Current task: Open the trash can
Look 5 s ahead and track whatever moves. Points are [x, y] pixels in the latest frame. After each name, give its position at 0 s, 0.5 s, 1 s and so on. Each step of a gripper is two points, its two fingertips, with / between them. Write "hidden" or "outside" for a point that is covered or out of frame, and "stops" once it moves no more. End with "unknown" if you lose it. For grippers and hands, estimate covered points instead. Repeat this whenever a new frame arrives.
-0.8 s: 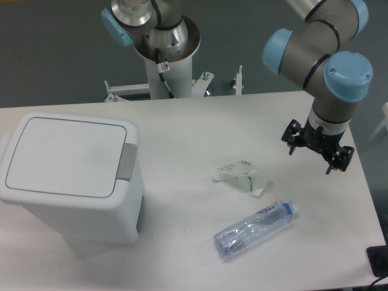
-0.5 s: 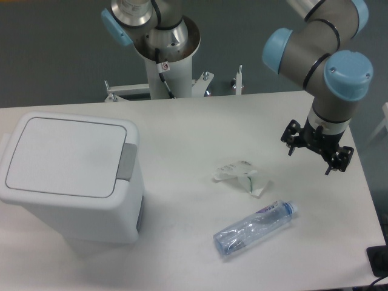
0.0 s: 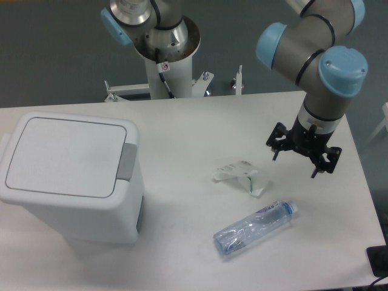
white trash can lid: [67, 157] [67, 157] [67, 157] [67, 157] [67, 157] [67, 157] [67, 157] [67, 157] [63, 154] [38, 140] [9, 129]
gripper: [314, 173]/[279, 156] [288, 184]/[252, 172] [275, 187]/[233, 176] [247, 185]/[202, 171] [202, 184]/[157, 170] [191, 179]/[147, 165] [173, 179]/[131, 165] [177, 180]/[134, 167] [176, 180]/[134, 167] [176, 180]/[134, 167] [196, 178]/[151, 165]

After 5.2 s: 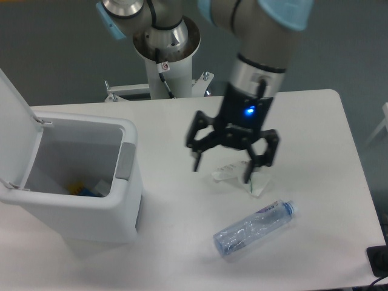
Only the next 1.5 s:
gripper: [243, 181]/[197, 170] [321, 178]/[276, 168] [346, 169]/[303, 159] [345, 166]/[306, 150]

